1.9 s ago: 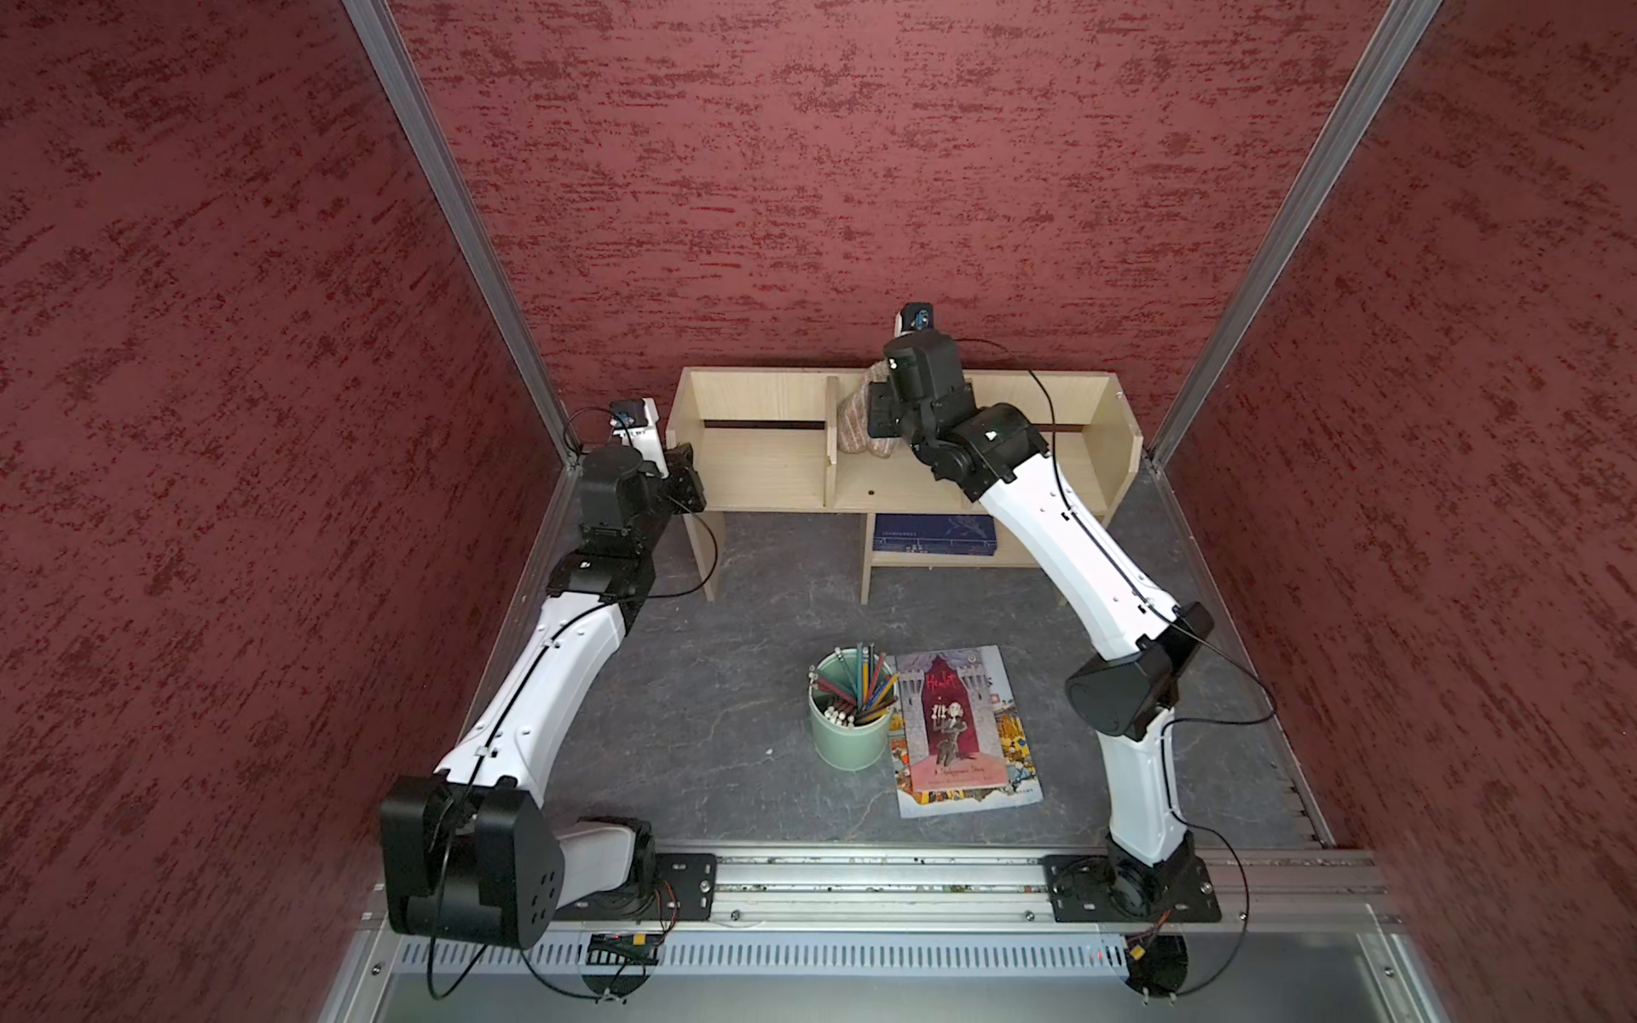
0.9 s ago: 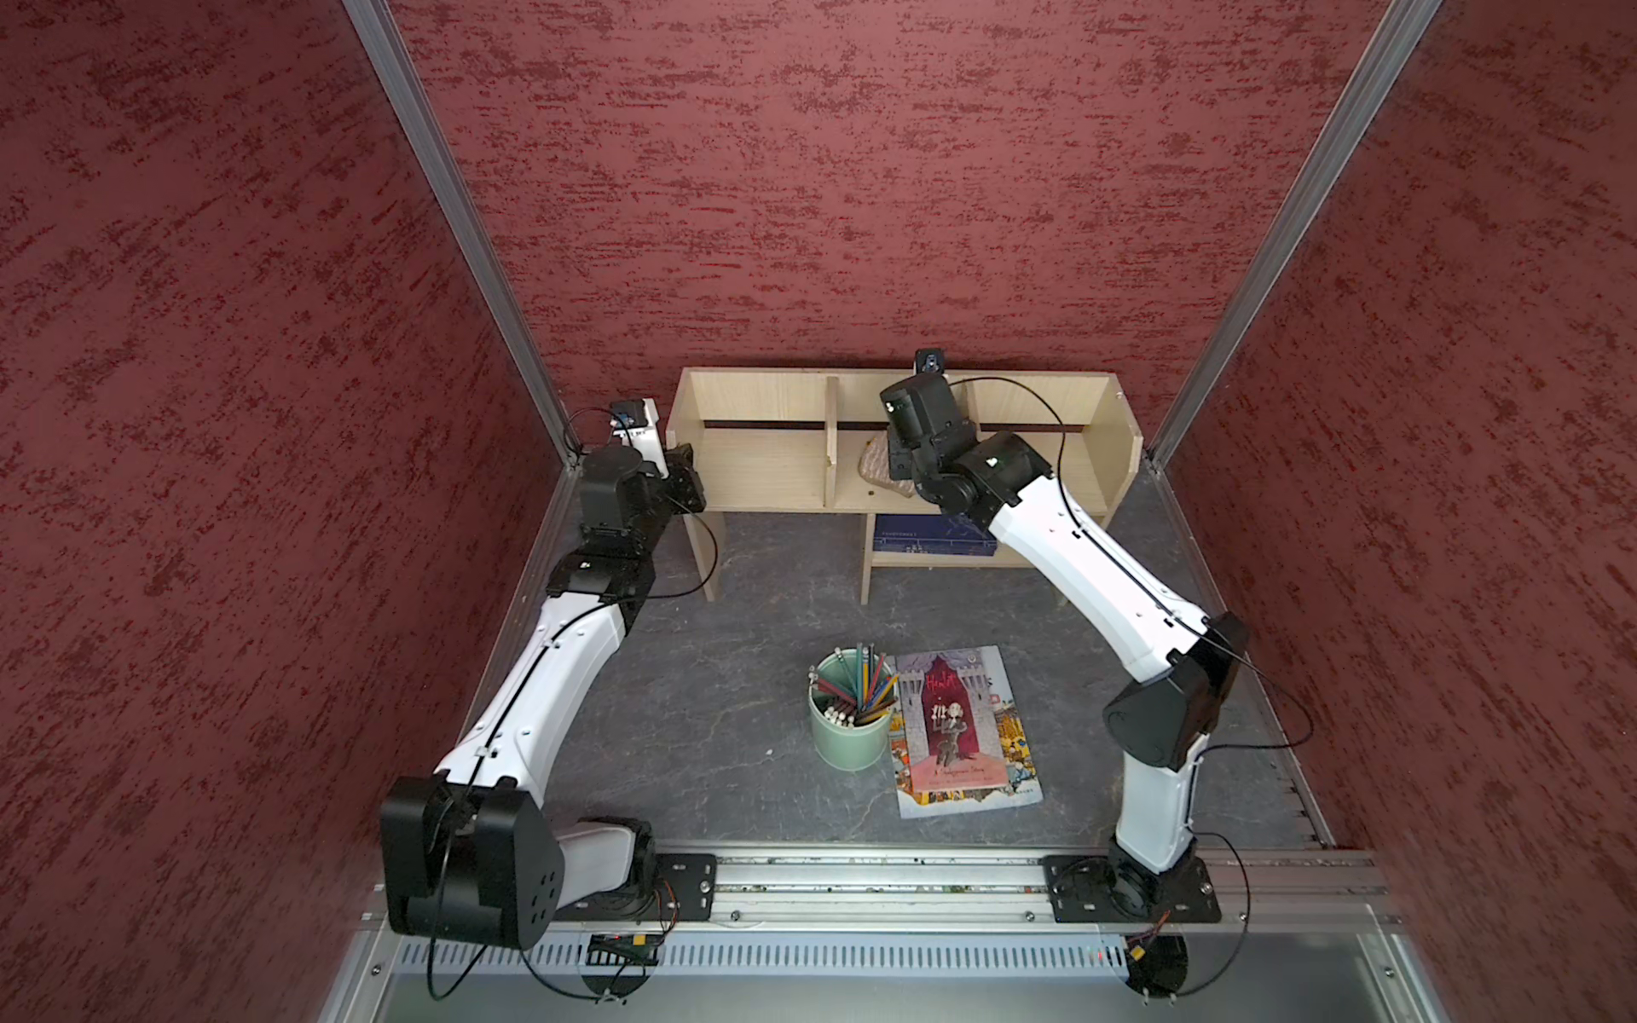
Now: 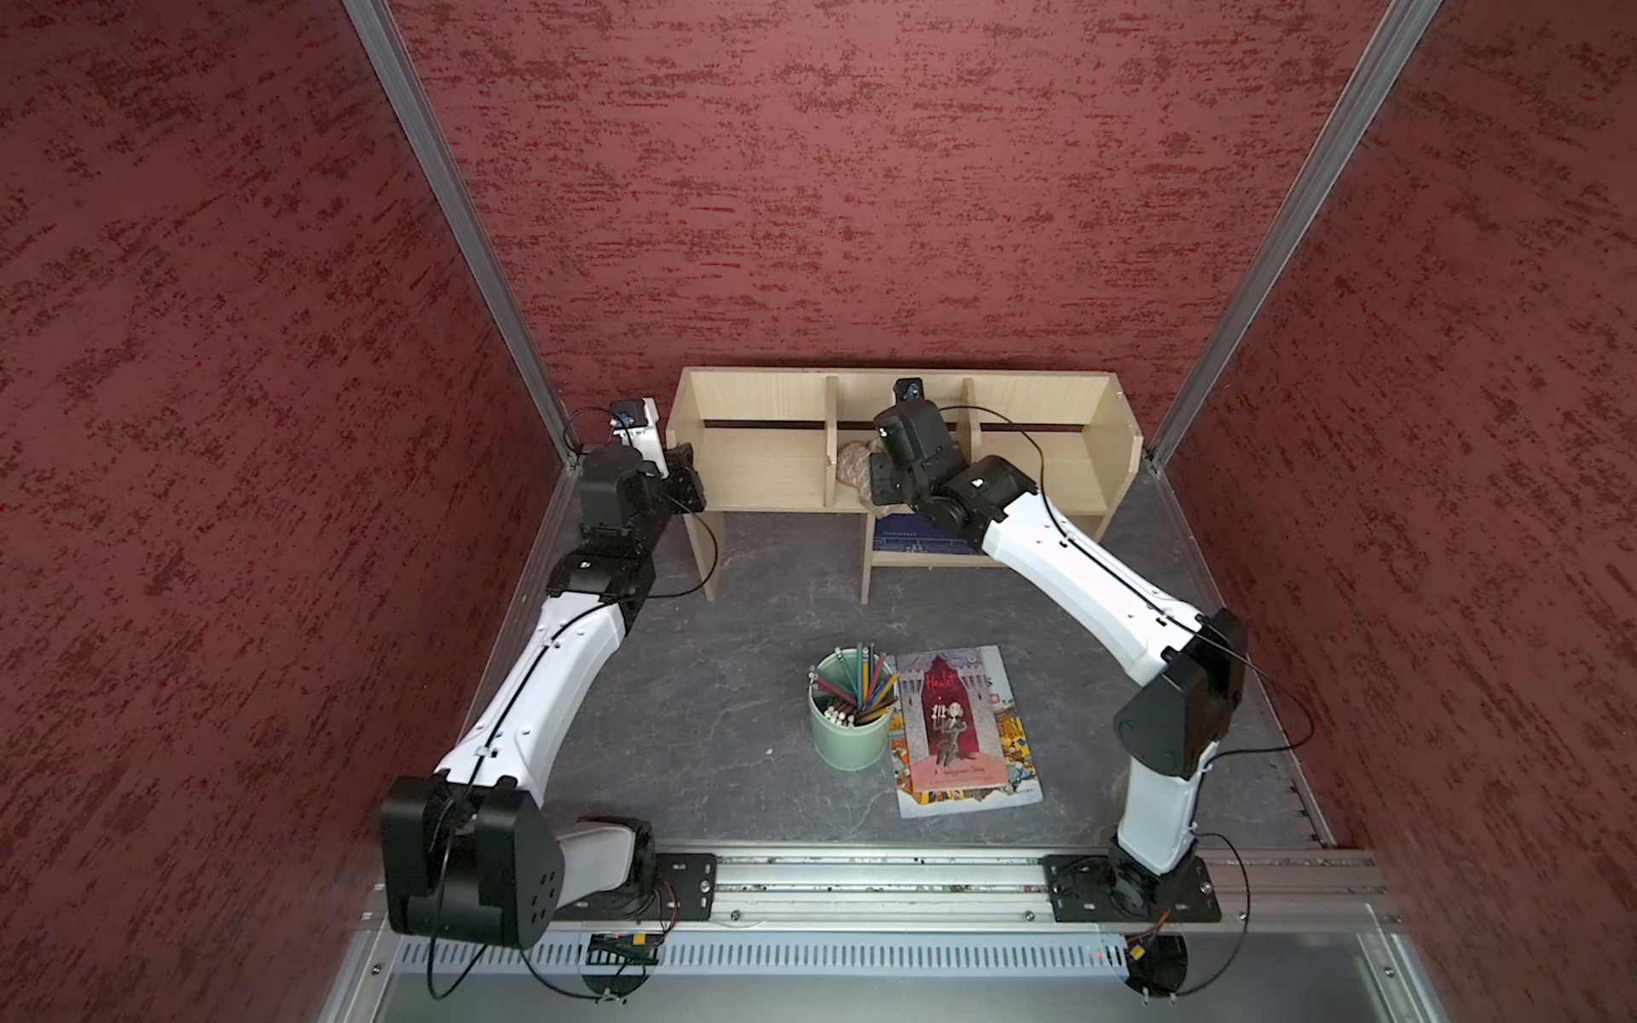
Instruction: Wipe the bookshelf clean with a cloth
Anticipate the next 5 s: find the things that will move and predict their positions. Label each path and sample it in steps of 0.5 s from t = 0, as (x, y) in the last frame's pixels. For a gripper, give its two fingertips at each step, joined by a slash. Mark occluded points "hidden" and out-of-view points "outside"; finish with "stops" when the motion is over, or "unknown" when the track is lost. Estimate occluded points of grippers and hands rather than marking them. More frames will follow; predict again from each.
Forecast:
striped beige cloth: (870, 468) (870, 434) (875, 414) (879, 467) (870, 458) (873, 462) (878, 435) (875, 440) (881, 451) (875, 427) (881, 428)
robot's right gripper: (893, 459)/(896, 458) (861, 419)/(864, 419) (906, 392)/(910, 392) (921, 468)/(924, 468) (871, 436)/(875, 436) (888, 463)/(891, 463) (918, 394)/(921, 394) (866, 404)/(870, 404) (892, 450)/(895, 450) (885, 389)/(889, 389) (883, 446)/(886, 445)

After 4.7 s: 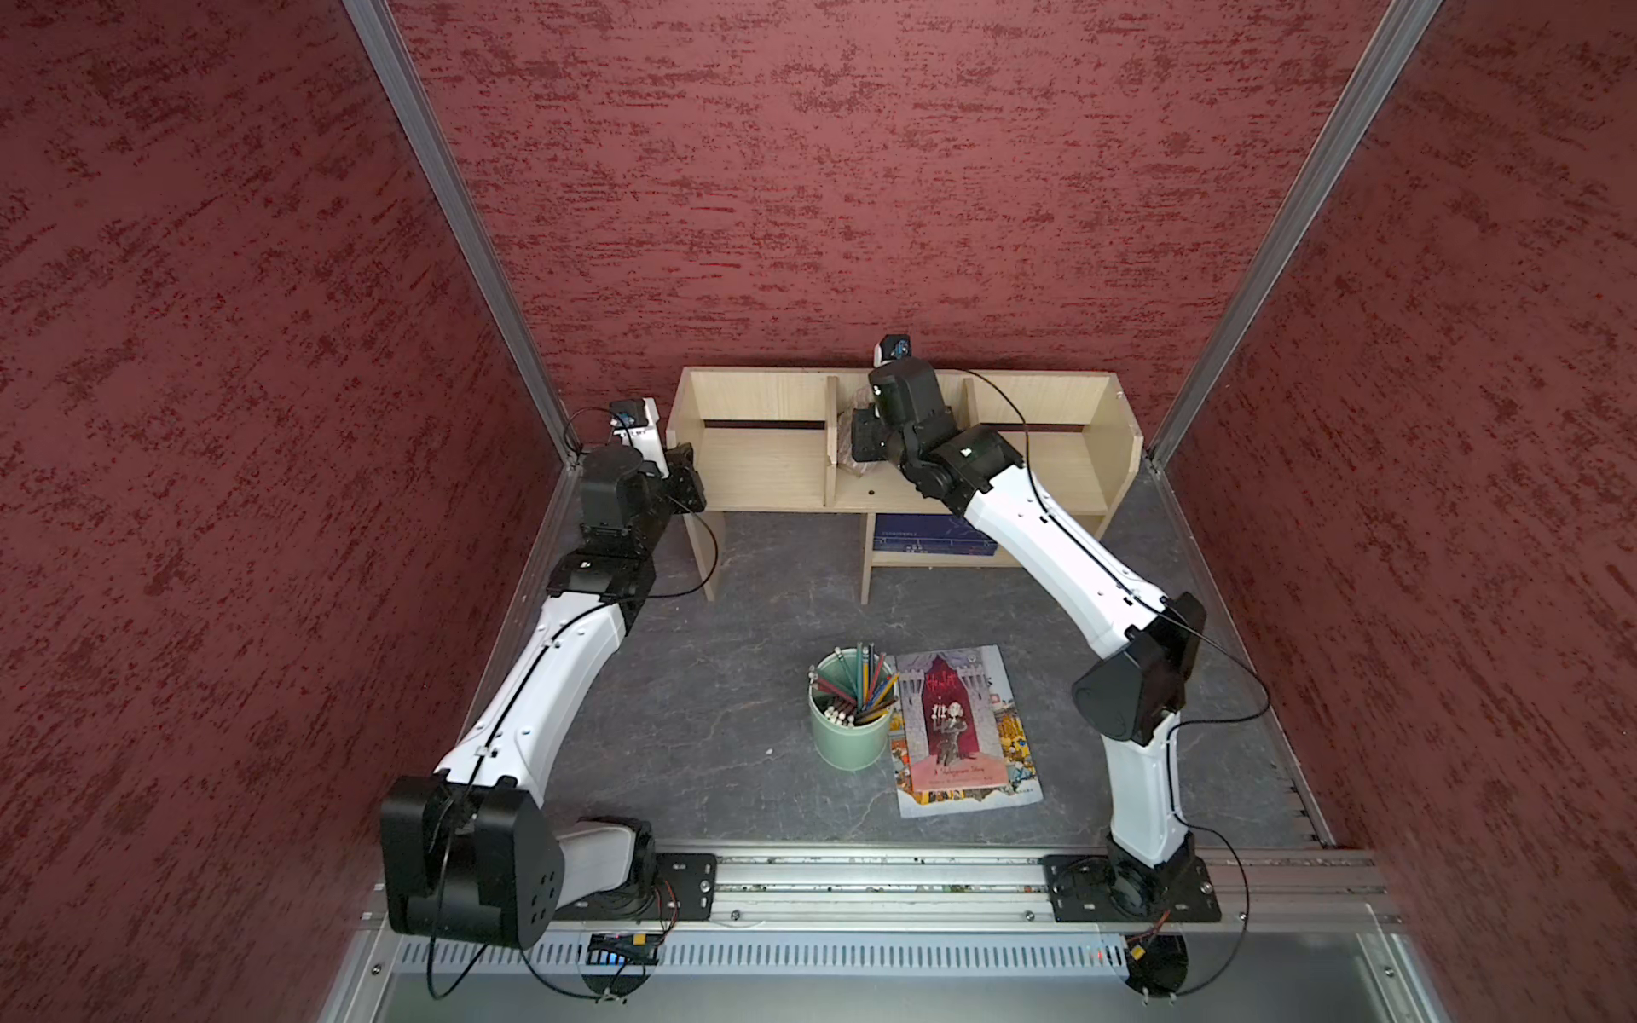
striped beige cloth: (872, 430) (887, 426) (874, 442) (835, 468) (799, 454) (756, 437) (773, 452) (792, 456) (773, 447) (754, 434) (743, 436)
robot's left gripper: (679, 450)/(692, 449) (673, 453)/(703, 449) (657, 417)/(708, 415) (808, 464)/(832, 482) (800, 462)/(802, 463) (746, 427)/(749, 428) (744, 442)/(768, 441) (752, 445)/(788, 445) (764, 461)/(795, 461) (748, 451)/(751, 451) (798, 409)/(801, 409)
robot's right gripper: (870, 413)/(874, 413) (907, 416)/(911, 416) (878, 433)/(881, 432) (826, 463)/(827, 462) (836, 451)/(856, 443) (1063, 400)/(1130, 410) (1080, 437)/(1145, 451) (1090, 458)/(1121, 463) (1098, 461)/(1110, 462) stops

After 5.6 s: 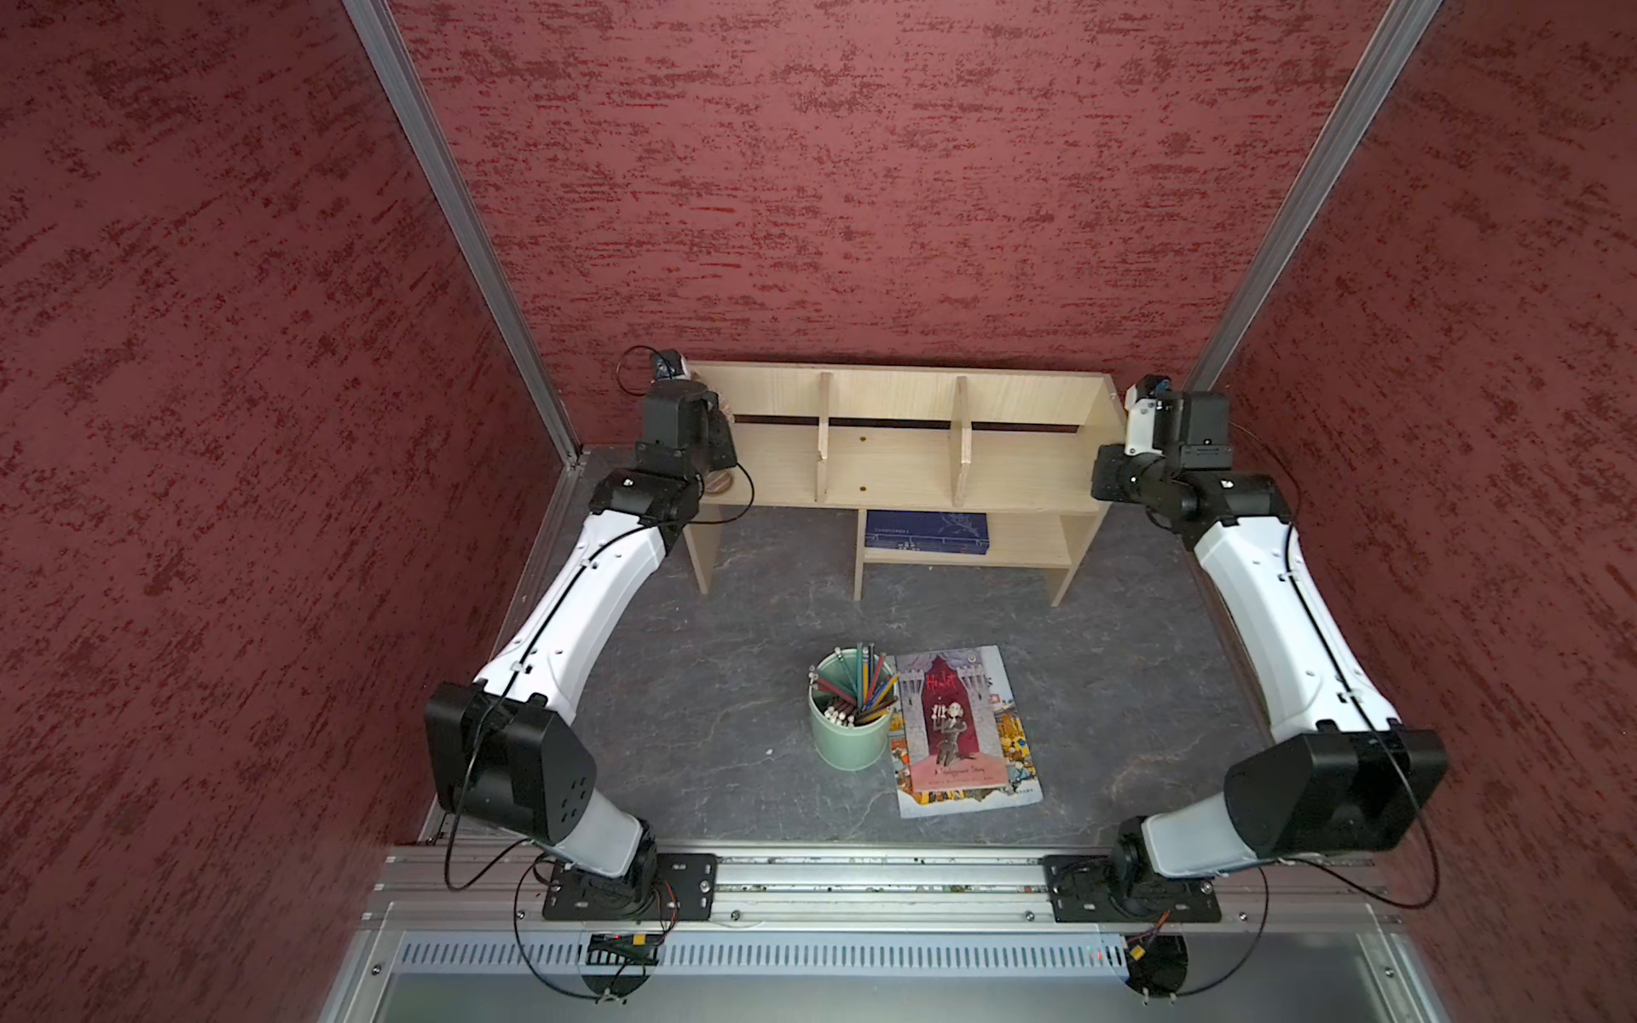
striped beige cloth: (706, 448) (768, 450) (758, 435) (714, 437) (783, 430) (784, 438) (778, 414) (737, 398) (682, 392) (686, 395) (686, 430)
robot's left gripper: (696, 422)/(699, 422) (780, 456)/(783, 456) (733, 397)/(736, 396) (702, 424)/(706, 423) (787, 424)/(790, 423) (728, 470)/(732, 469) (778, 424)/(781, 424) (723, 370)/(727, 370) (638, 407)/(642, 406) (679, 381)/(682, 380) (672, 471)/(675, 470)

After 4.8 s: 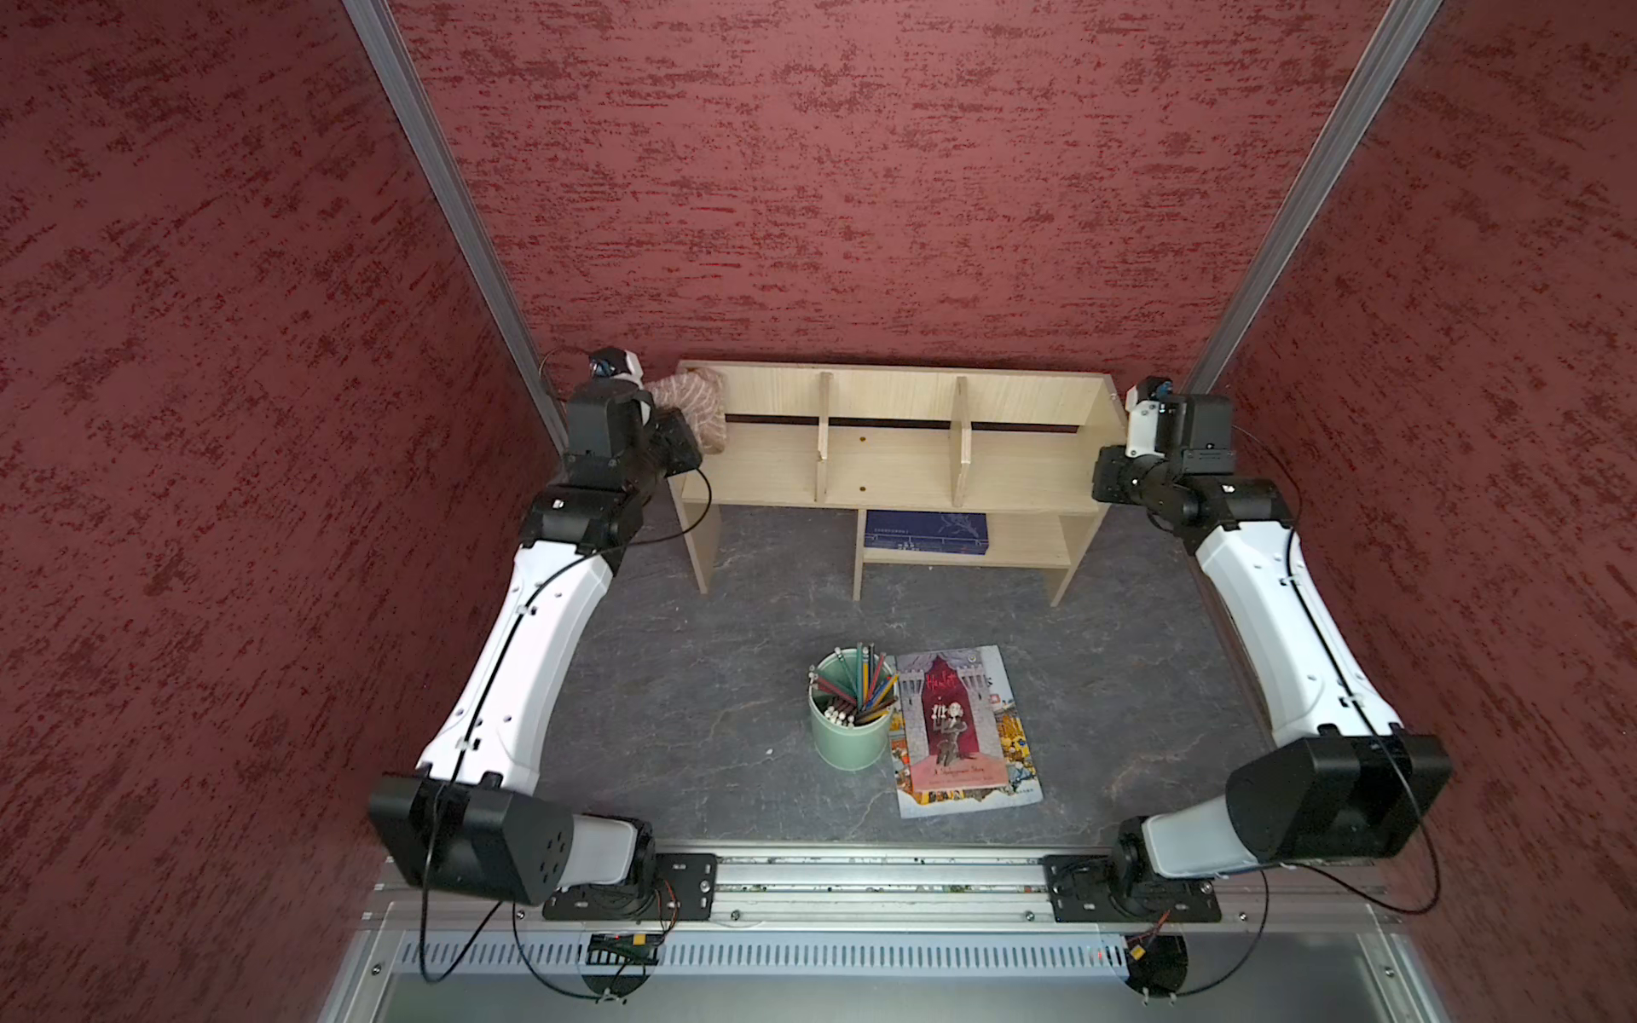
striped beige cloth: (686, 409) (688, 471) (673, 399) (700, 367) (801, 353) (810, 356) (856, 366) (943, 379) (951, 386) (942, 387) (931, 410)
robot's left gripper: (673, 423)/(677, 422) (670, 503)/(673, 502) (660, 413)/(663, 412) (691, 368)/(694, 367) (820, 358)/(823, 358) (800, 361)/(803, 362) (865, 357)/(868, 358) (948, 385)/(951, 386) (950, 391)/(953, 392) (950, 394)/(953, 396) (879, 402)/(919, 422)
robot's right gripper: (1100, 462)/(1111, 462) (1100, 462)/(1111, 462) (1101, 462)/(1111, 462) (1100, 462)/(1111, 462) (1100, 462)/(1111, 462) (1100, 462)/(1111, 462) (1100, 462)/(1111, 462) (1101, 462)/(1111, 463) (1110, 423)/(1171, 433) (986, 373)/(1022, 372) (938, 376)/(939, 377)

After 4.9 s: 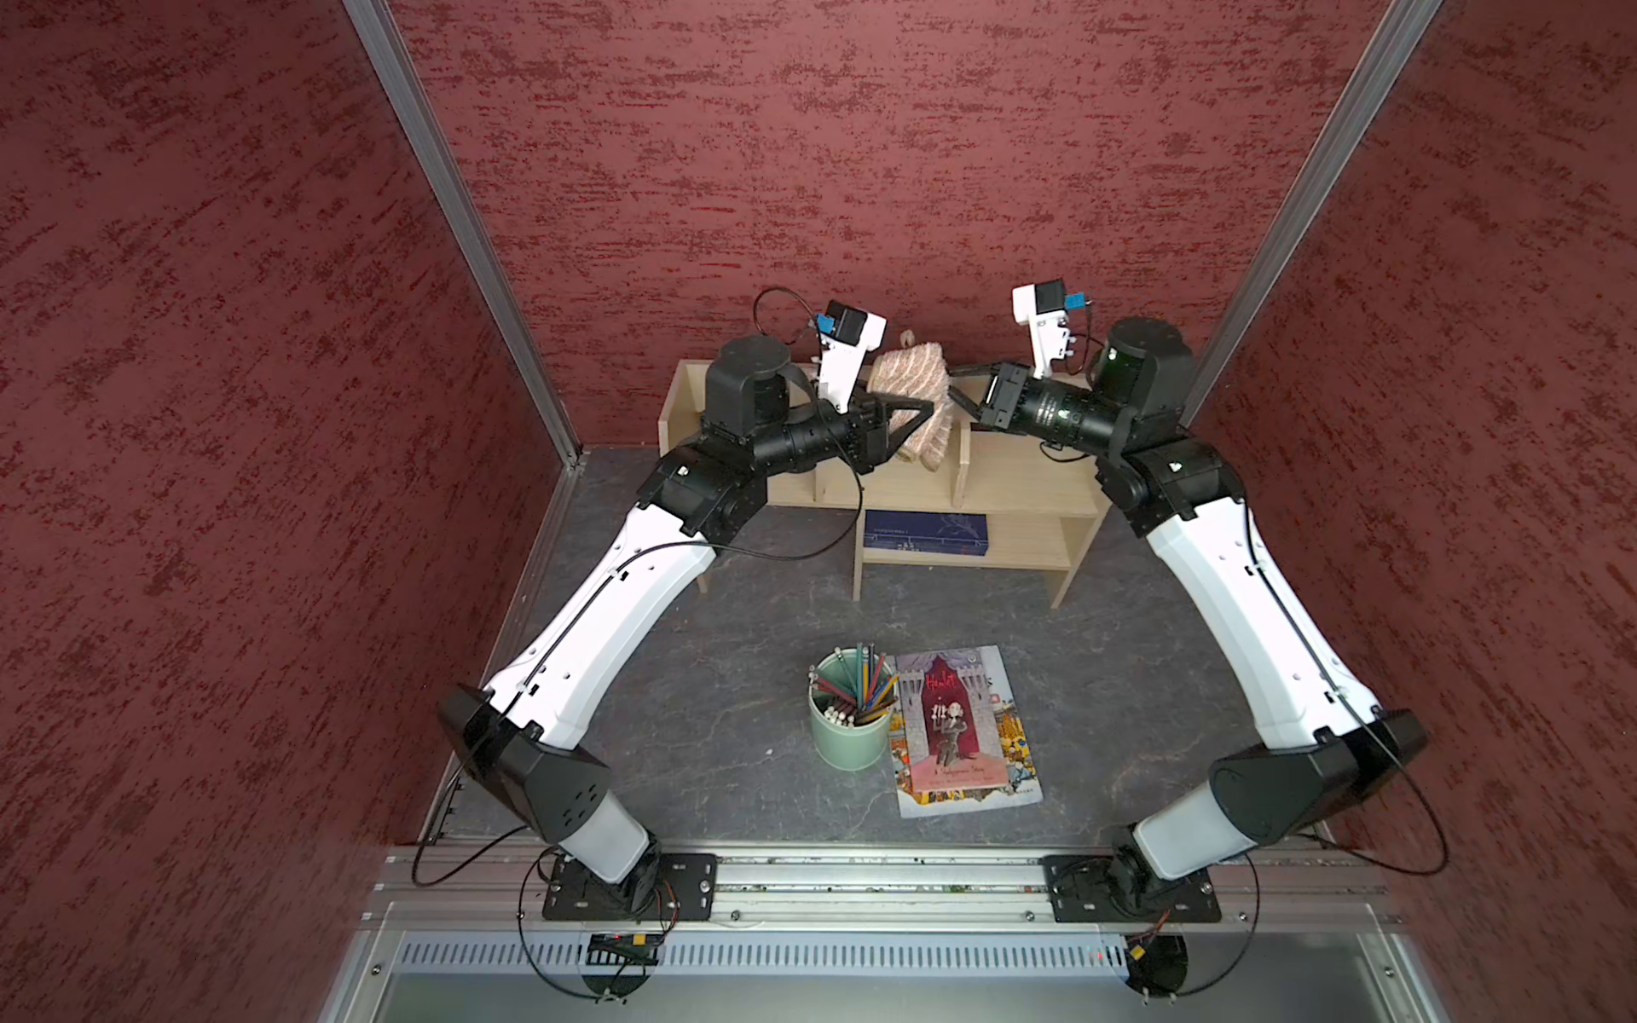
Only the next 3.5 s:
striped beige cloth: (913, 402) (1003, 442) (1036, 547) (1041, 671) (1051, 688) stops
robot's left gripper: (910, 396)/(929, 407) (728, 419)/(795, 430) (651, 539)/(719, 525) (618, 578)/(684, 550) (575, 570)/(639, 536) (593, 604)/(653, 580) (627, 576)/(687, 566) (627, 574)/(687, 565)
robot's right gripper: (935, 374)/(935, 374) (1032, 401)/(1033, 401) (1043, 492)/(1044, 492) (1055, 637)/(1056, 637) (1060, 579)/(1131, 598) (1112, 601)/(1178, 621) (1053, 574)/(1114, 581) (1049, 568)/(1109, 573)

